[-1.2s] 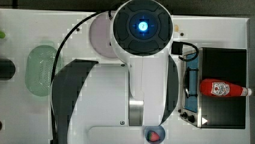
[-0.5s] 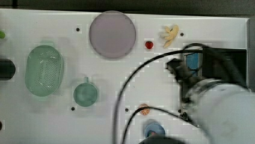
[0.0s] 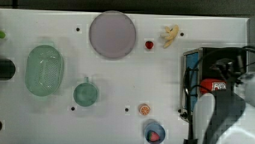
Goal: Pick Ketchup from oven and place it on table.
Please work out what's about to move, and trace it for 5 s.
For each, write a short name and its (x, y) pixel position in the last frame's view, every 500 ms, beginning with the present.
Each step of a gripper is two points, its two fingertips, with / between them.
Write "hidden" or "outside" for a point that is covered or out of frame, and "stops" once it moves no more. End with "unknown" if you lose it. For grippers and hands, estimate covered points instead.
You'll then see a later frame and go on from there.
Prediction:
red ketchup bottle: (224, 88) (224, 88) (224, 88) hidden hidden hidden hidden hidden (139, 73) hidden (139, 73)
gripper: (223, 95)/(215, 71) (237, 105)/(238, 83) (220, 97)/(220, 78) (224, 96)/(224, 81) (199, 68)/(194, 52) (116, 59)/(104, 48) (132, 85)/(124, 75) (145, 82)/(138, 72) (139, 87)/(129, 74) (145, 69)/(132, 49) (154, 80)/(137, 54)

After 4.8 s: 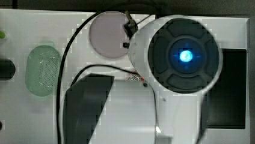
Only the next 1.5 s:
gripper: (149, 65)/(132, 39) (150, 83)/(134, 58) (145, 84)/(128, 60) (156, 81)/(141, 56)

